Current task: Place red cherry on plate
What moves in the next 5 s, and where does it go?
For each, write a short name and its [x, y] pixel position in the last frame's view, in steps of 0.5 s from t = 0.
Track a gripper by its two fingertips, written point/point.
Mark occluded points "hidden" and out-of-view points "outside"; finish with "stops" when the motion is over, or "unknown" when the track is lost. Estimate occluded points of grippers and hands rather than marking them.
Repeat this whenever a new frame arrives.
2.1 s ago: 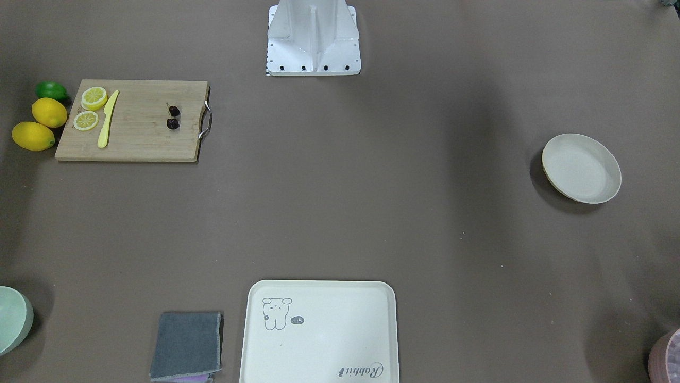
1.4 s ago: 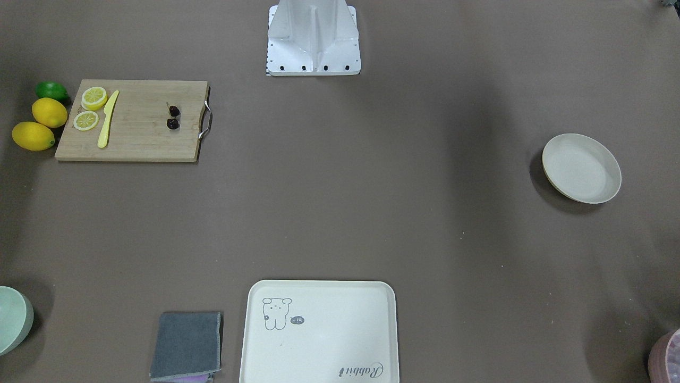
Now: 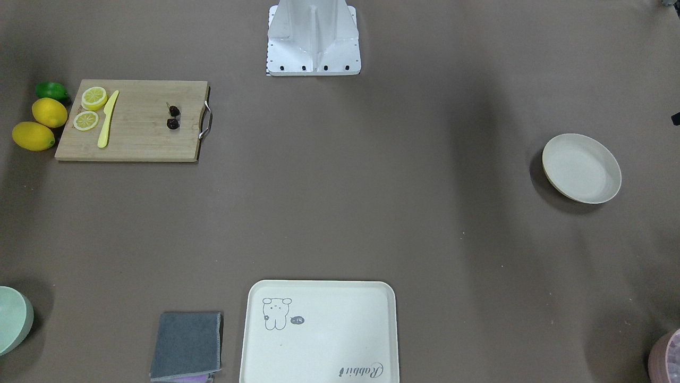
round cream plate: [581, 168] [581, 168] [581, 168] [581, 168] [581, 168] [581, 168] [581, 168] [581, 168] [580, 168] [579, 167] [566, 164]
robot's left gripper: outside/[674, 122] outside/[668, 138] outside/[656, 140] [659, 155]/[636, 143] [652, 158]/[630, 145] [646, 163]/[623, 151] [641, 170]/[616, 159] [638, 177]/[614, 166] [628, 183]/[607, 174] [614, 179]/[609, 177] [605, 176]/[604, 175]

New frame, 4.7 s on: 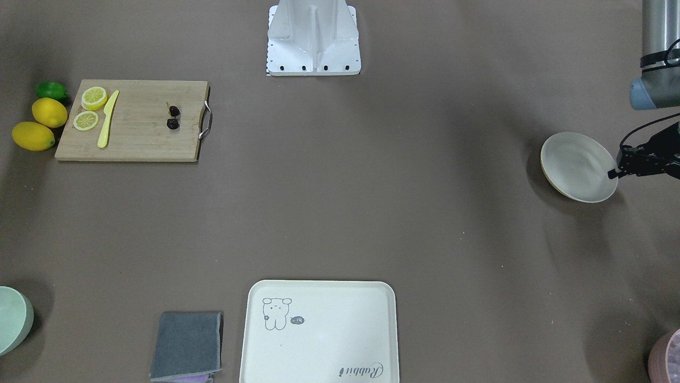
round cream plate: [579, 167] [556, 162] [528, 158] [434, 161] [362, 166] [333, 170] [323, 171] stops
robot's left gripper: [612, 177]/[610, 177] [593, 173]/[593, 173] [562, 169]/[561, 169] [463, 170]/[462, 170] [398, 172]/[397, 172] [372, 172]/[371, 172] [363, 172]/[361, 172] [363, 175]/[361, 174] [382, 168]/[360, 165] [449, 154]/[416, 146] [545, 148]/[513, 138]

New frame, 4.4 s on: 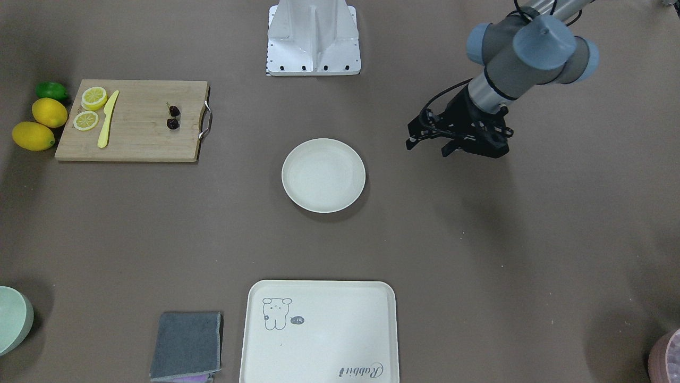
robot's left gripper: [441, 155]/[408, 148] [534, 149]/[502, 139] [640, 140]/[611, 127] [675, 123]/[649, 110] outside/[659, 103] outside/[667, 97] stops
robot's right gripper: outside outside outside outside outside [10, 94]/outside [78, 84]/[29, 91] [126, 77]/[80, 82] [152, 75]/[109, 76] [159, 77]/[117, 77] [172, 96]/[135, 95]

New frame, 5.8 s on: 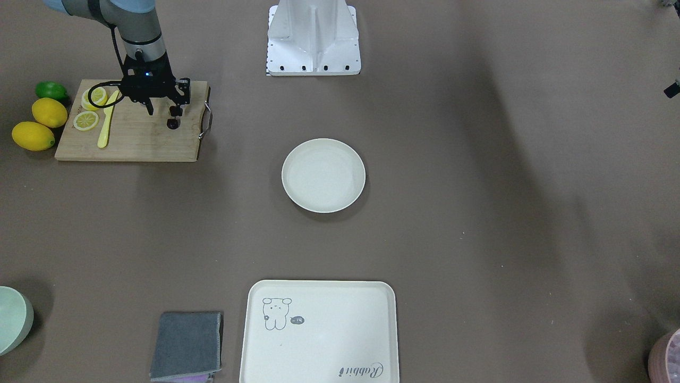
pair of dark red cherries: [173, 117] [173, 117] [172, 116] [158, 101] [143, 83] [154, 79] [178, 81] [265, 108] [312, 133] [319, 156] [322, 167]
robot's right gripper: [181, 114]/[151, 113] [179, 114]/[163, 113] [177, 112]/[170, 112] [177, 105]/[170, 104] [145, 73]/[137, 73] [122, 48]/[113, 48] [188, 73]/[178, 72] [279, 93]/[270, 92] [325, 136]/[318, 135] [327, 158]/[321, 157] [325, 166]/[318, 166]

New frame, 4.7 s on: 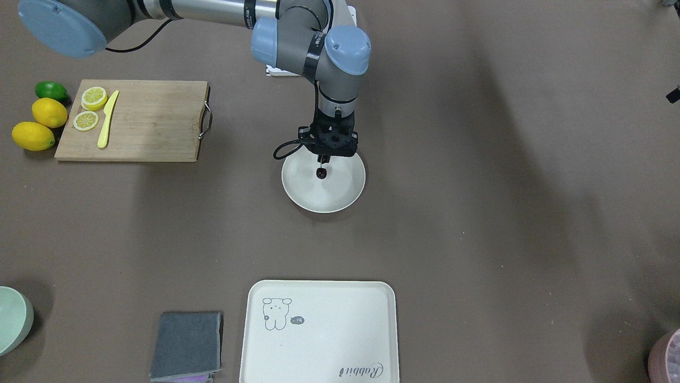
robot's left gripper: outside/[670, 101] outside/[671, 99] outside/[671, 98] outside/[671, 99] outside/[670, 99] outside/[669, 98] outside/[661, 102] outside/[653, 110] outside/[652, 104] outside/[651, 87] outside/[667, 104]
robot's right gripper: [325, 162]/[319, 161] [325, 168]/[319, 168] [336, 166]/[315, 165] [321, 135]/[279, 133] [207, 122]/[159, 125] [79, 125]/[23, 134] outside outside outside outside outside

